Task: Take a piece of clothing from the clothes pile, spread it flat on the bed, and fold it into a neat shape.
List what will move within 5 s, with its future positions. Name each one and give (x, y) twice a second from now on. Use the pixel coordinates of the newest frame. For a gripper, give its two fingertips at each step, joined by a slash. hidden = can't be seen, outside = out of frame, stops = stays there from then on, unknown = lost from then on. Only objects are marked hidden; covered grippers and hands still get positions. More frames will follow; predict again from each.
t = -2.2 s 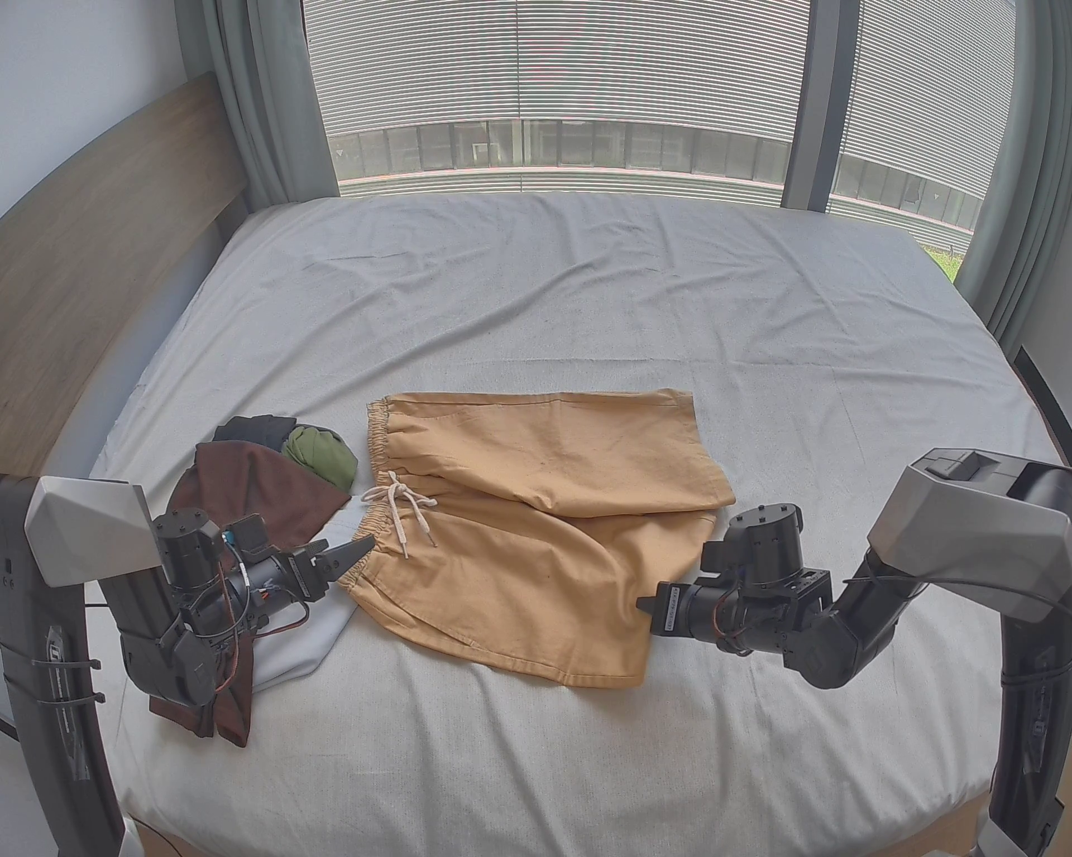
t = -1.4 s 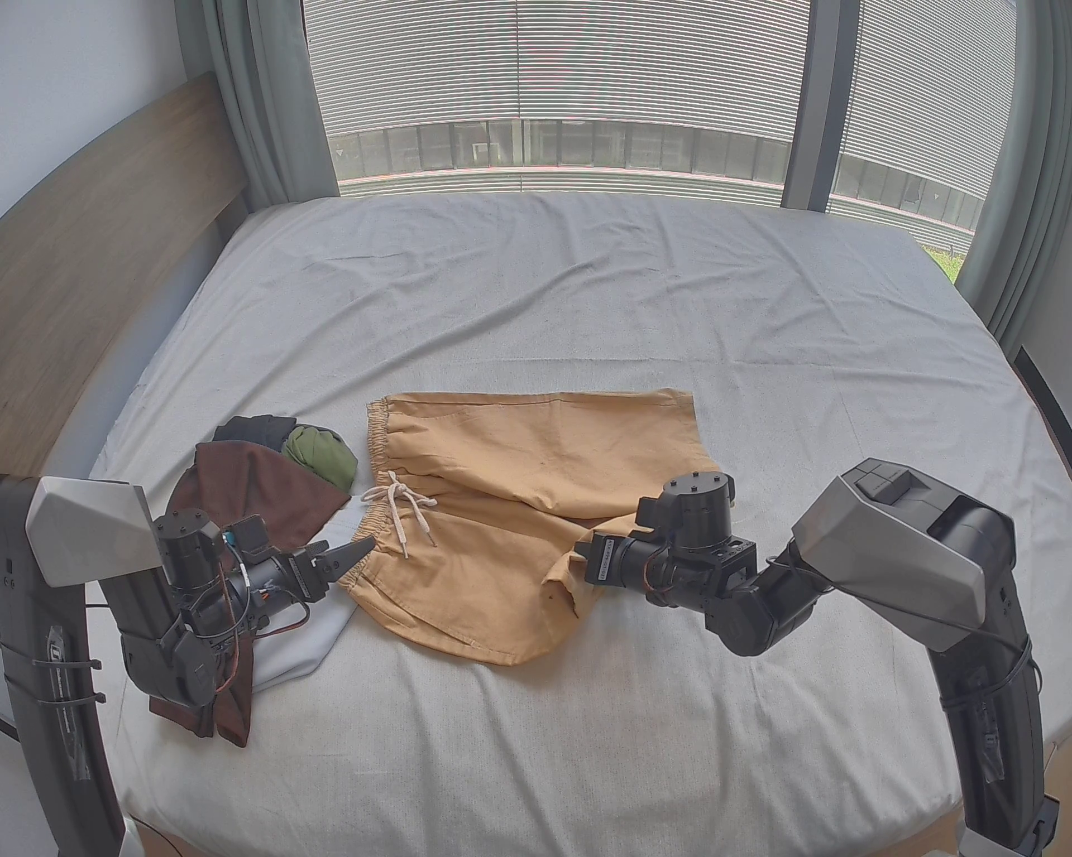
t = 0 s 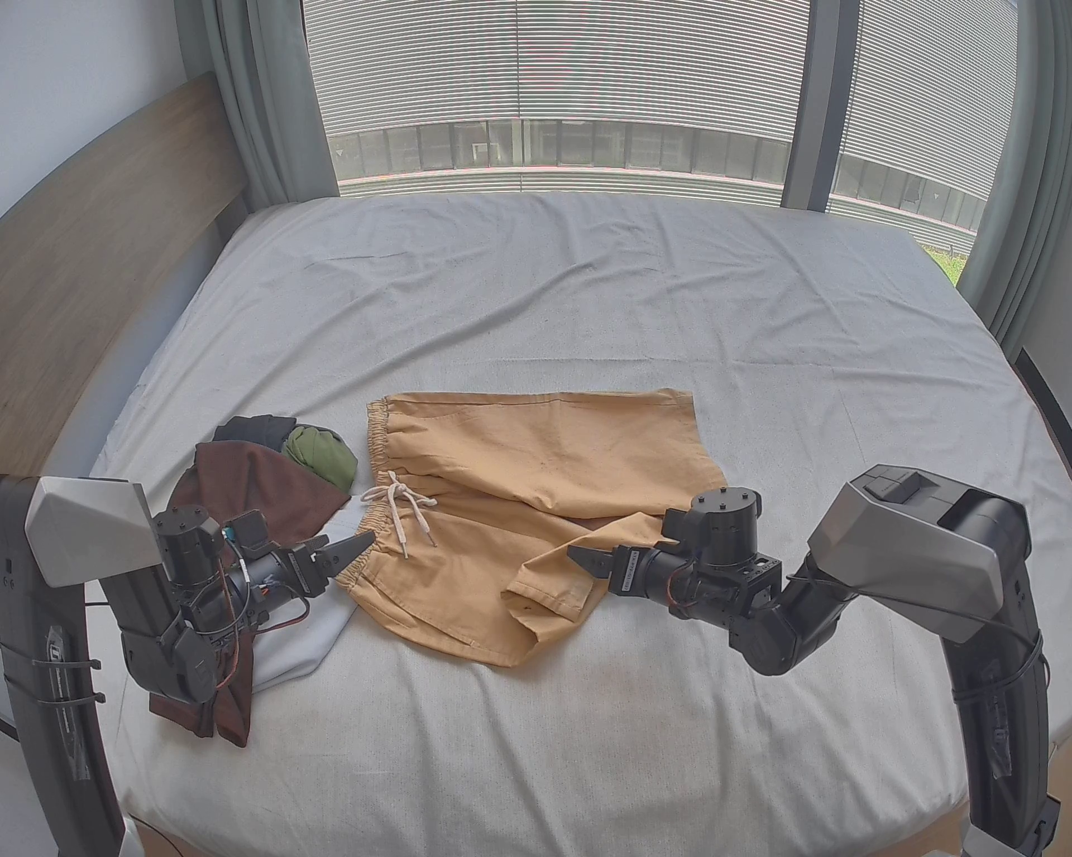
robot's right gripper: (569, 545)/(630, 551) (580, 538)/(639, 545) (573, 544)/(633, 552) (570, 548)/(631, 555) (563, 540)/(624, 547) (559, 556)/(619, 563) (551, 540)/(610, 550) (547, 532)/(606, 544) (563, 536)/(620, 550) (567, 558)/(621, 569) (582, 564)/(586, 565)

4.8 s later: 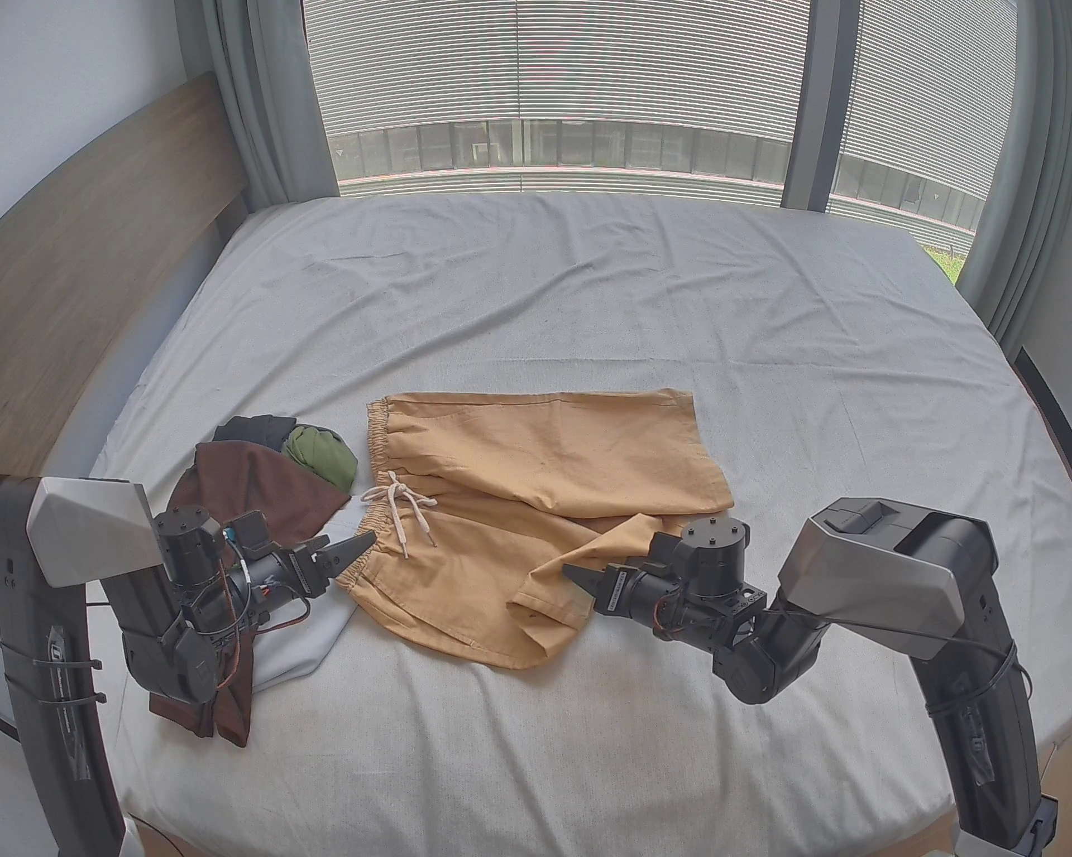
tan drawstring shorts: (524, 512) (524, 512) (526, 512) (528, 514) (534, 521) (540, 527) stops
robot's right gripper: (566, 561)/(603, 567) (584, 565)/(587, 565) (598, 569)/(601, 570) (615, 573)/(617, 574) (666, 583)/(669, 583) (723, 571)/(726, 572) (758, 573)/(761, 573) (695, 610)/(744, 617) (669, 633)/(722, 638) (686, 641)/(692, 641) (713, 637)/(716, 637)

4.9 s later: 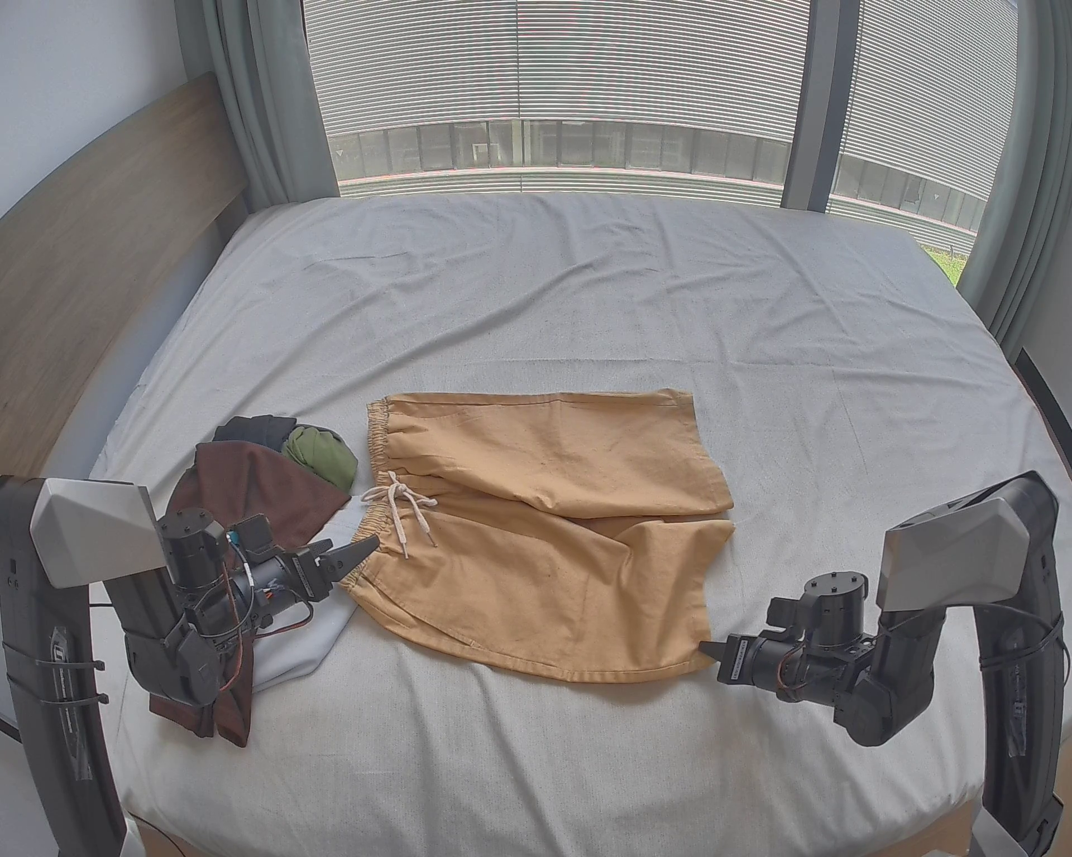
tan drawstring shorts: (544, 529) (549, 531) (549, 531) (549, 531) (549, 531) (549, 531) (549, 531) (549, 531) (549, 531) (551, 543) (553, 556)
robot's left gripper: (330, 540)/(374, 539) (331, 544)/(375, 542) (322, 555)/(366, 551) (316, 579)/(359, 571) (327, 577)/(370, 566) (337, 575)/(382, 564) (357, 568)/(361, 567) (357, 569)/(360, 568) (357, 569)/(360, 568) (355, 583)/(358, 582) (350, 627)/(354, 626)
robot's right gripper: (701, 639)/(704, 639) (751, 648)/(754, 648) (748, 650)/(754, 650) (718, 625)/(771, 627) (718, 624)/(771, 627) (718, 623)/(771, 626) (710, 635)/(762, 637) (680, 645)/(730, 652) (699, 652)/(712, 654) (720, 661)/(722, 662) (739, 693)/(742, 693)

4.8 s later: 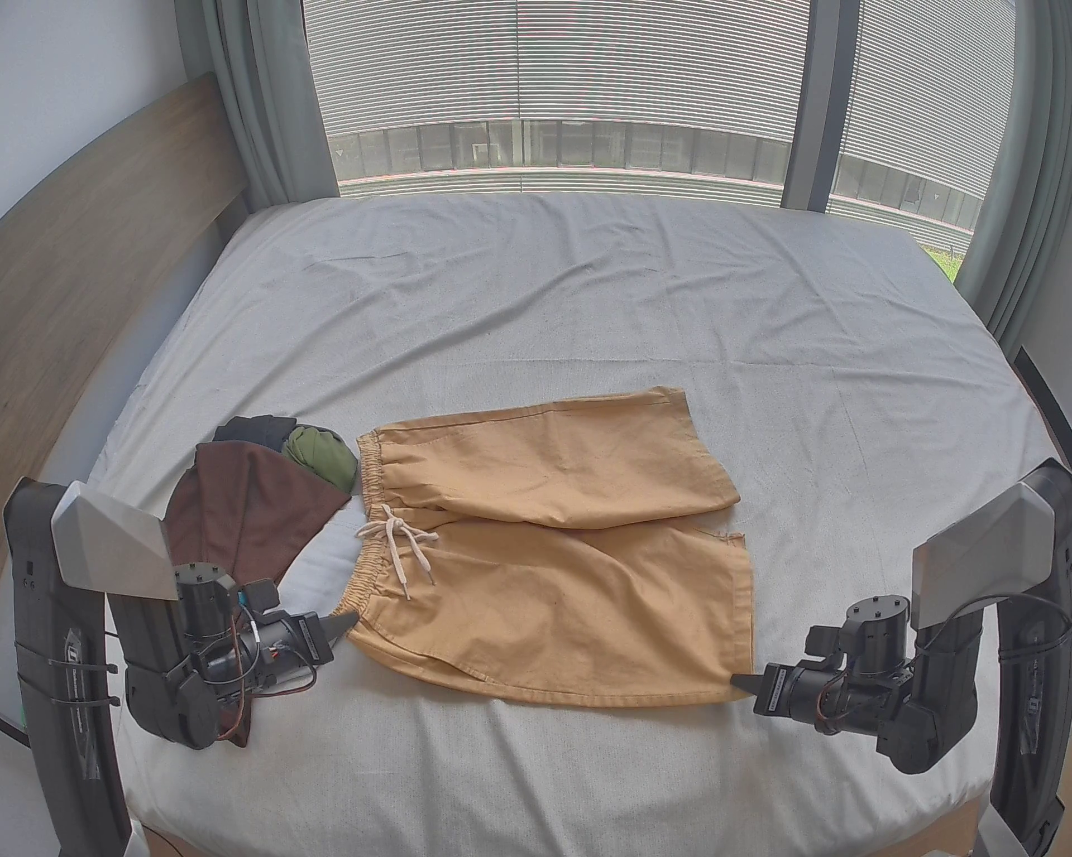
tan drawstring shorts: (553, 551) (554, 564) (554, 577) (552, 565) (548, 548) (550, 530) (561, 513) (571, 495) (573, 483) (570, 479) (566, 478)
robot's left gripper: (351, 614)/(355, 613) (346, 634)/(350, 634) (338, 658)/(342, 658) (343, 630)/(347, 631) (341, 598)/(345, 598) (340, 564)/(344, 564) (350, 528)/(354, 527) (348, 511)/(351, 509) (345, 490)/(348, 488) (347, 473)/(351, 471) (354, 466)/(357, 463)
robot's right gripper: (734, 673)/(737, 673) (735, 714)/(738, 714) (738, 723)/(741, 723) (750, 668)/(752, 668) (755, 611)/(757, 611) (757, 553)/(760, 553) (774, 477)/(777, 479) (772, 442)/(775, 444) (759, 390)/(761, 392) (737, 365)/(740, 367) (717, 374)/(720, 376)

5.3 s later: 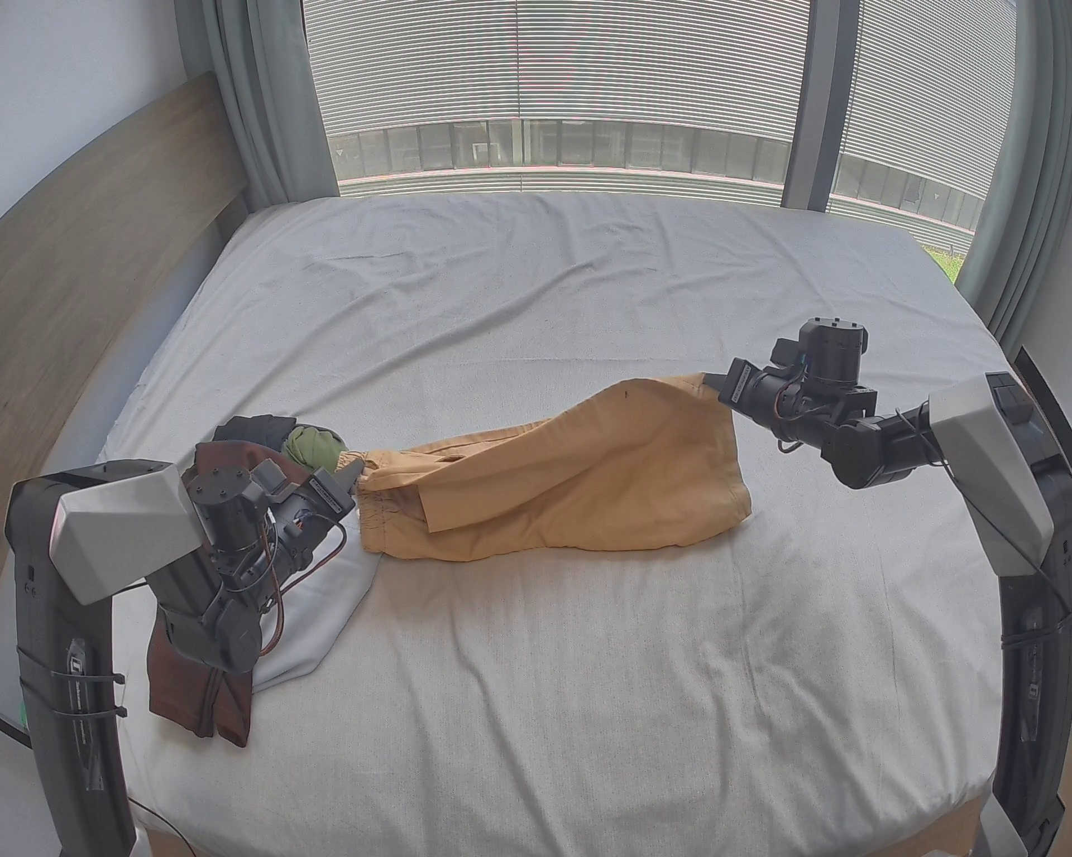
tan drawstring shorts: (565, 477) (556, 477) (548, 477) (543, 477) (543, 477) (543, 477) (543, 477) (543, 477) (544, 478) (547, 480) (561, 495)
robot's left gripper: (354, 465)/(357, 462) (343, 461)/(351, 453) (314, 467)/(351, 430) (316, 469)/(353, 433) (325, 484)/(372, 465) (330, 487)/(379, 470) (331, 489)/(379, 473) stops
robot's right gripper: (707, 375)/(710, 377) (700, 370)/(702, 372) (681, 345)/(725, 370) (690, 394)/(737, 421) (695, 477)/(746, 502) (671, 499)/(722, 520) (646, 500)/(696, 522) (619, 486)/(669, 506) (617, 482)/(666, 503) (646, 504)/(650, 505) (667, 518)/(671, 519)

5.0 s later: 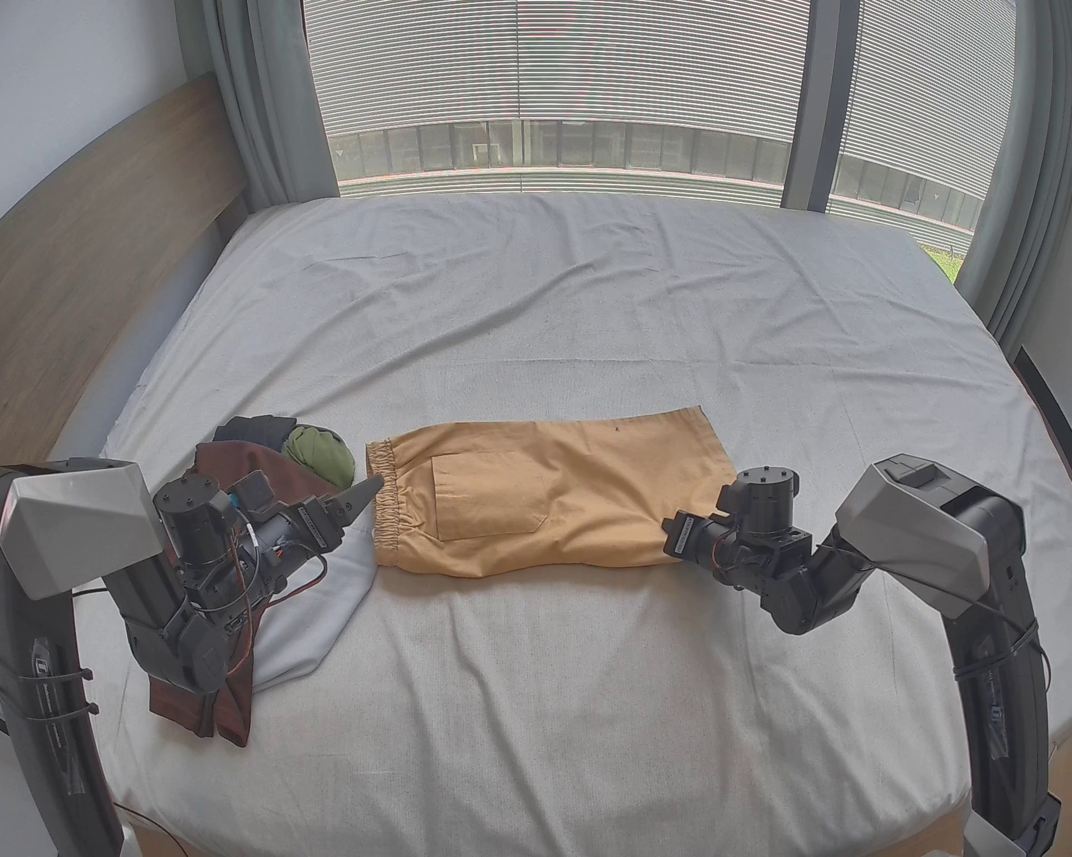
tan drawstring shorts: (561, 495) (585, 527) (613, 569) (626, 591) stops
robot's left gripper: (330, 495)/(378, 478) (330, 495)/(378, 478) (329, 494)/(377, 477) (329, 493)/(377, 475) (331, 494)/(379, 478) (341, 515)/(389, 500) (358, 543)/(407, 530) (373, 568)/(423, 556) (397, 597)/(445, 580) (418, 617)/(470, 601) (453, 623)/(502, 600)
robot's right gripper: (667, 518)/(671, 519) (688, 562)/(693, 563) (722, 613)/(727, 613) (740, 634)/(744, 634) (698, 690)/(763, 684) (639, 705)/(705, 687) (615, 603)/(677, 598) (677, 491)/(728, 503) stops

